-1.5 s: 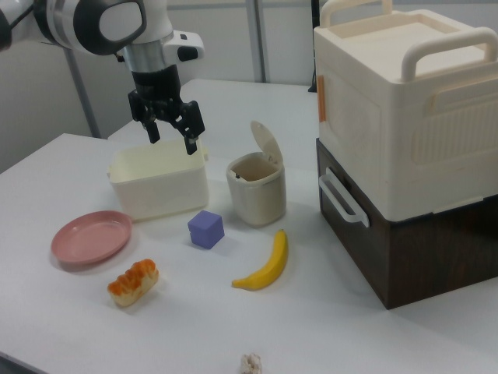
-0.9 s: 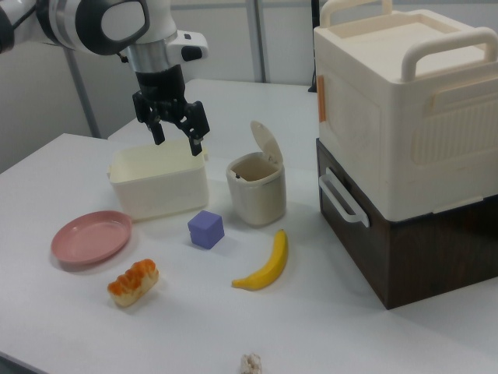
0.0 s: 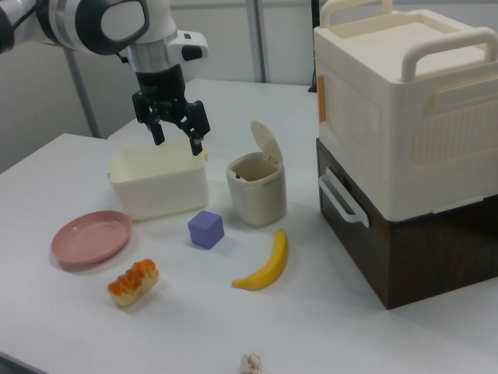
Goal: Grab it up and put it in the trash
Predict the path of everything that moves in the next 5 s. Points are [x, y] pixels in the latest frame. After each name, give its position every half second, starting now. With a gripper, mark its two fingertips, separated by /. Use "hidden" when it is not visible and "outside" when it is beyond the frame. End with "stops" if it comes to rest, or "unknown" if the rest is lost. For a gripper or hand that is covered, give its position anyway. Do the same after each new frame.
gripper: [198, 154]/[164, 145] [198, 153]/[163, 144] [198, 153]/[163, 144] [196, 156]/[162, 147] [195, 160]/[160, 150] [191, 191]/[157, 178] [202, 250]/[173, 227] [231, 298]/[206, 266] [250, 334]/[228, 296] [270, 361]/[246, 324] [263, 369]/[238, 335]

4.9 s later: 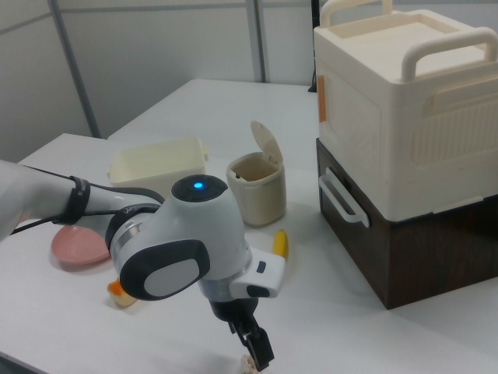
crumpled paper ball: [251, 365] [250, 366] [250, 366] [251, 364] [256, 339] [229, 215] [227, 167] [234, 149] [240, 150] [247, 155] hidden
gripper: [265, 368]/[240, 334] [259, 367]/[233, 334] outside/[232, 352] outside/[247, 368] [263, 357]/[258, 353] [233, 215]/[230, 212] [220, 156]/[218, 152] [229, 149]/[228, 147] [244, 160]/[243, 158] [250, 163]/[249, 160] [254, 167]/[252, 156]

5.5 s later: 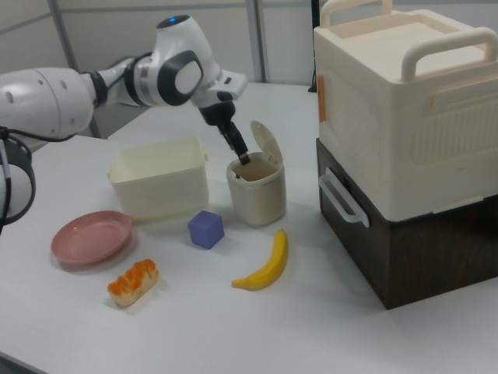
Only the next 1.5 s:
gripper: [247, 164]/[237, 151] [229, 150]/[208, 141] [223, 142]/[189, 135] [210, 138]/[174, 129]

